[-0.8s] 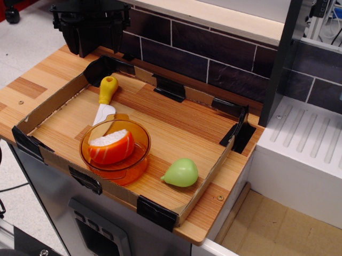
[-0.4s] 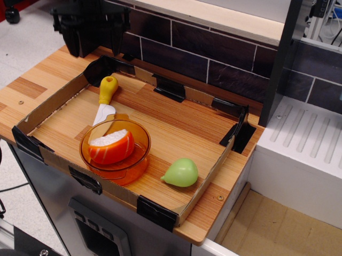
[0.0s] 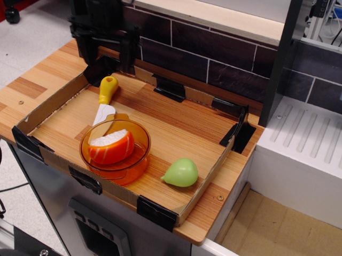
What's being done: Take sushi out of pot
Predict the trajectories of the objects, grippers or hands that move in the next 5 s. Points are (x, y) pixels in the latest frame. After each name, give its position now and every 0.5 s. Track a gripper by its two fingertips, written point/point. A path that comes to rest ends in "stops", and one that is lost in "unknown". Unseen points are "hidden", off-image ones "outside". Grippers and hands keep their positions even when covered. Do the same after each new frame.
salmon sushi toy: (111, 147) (111, 147) (111, 147) (111, 147) (111, 147) (111, 146) (109, 146) (110, 150) (103, 113) (114, 77) (156, 95)
black robot gripper: (90, 64)/(127, 70) (95, 82)/(122, 94) (99, 99)/(118, 118) (104, 117)/(114, 142) (106, 125)/(115, 151) (108, 131)/(117, 157) (110, 138)/(118, 161) (112, 145)/(118, 163) (104, 107)/(110, 125) (111, 72)/(128, 84) (148, 89)/(170, 100)

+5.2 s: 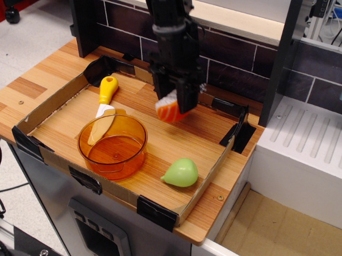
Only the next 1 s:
salmon sushi toy: (175, 106) (190, 118) (192, 123)
black robot gripper: (165, 101)/(188, 111) (181, 112)/(204, 125) (181, 117)/(207, 131)

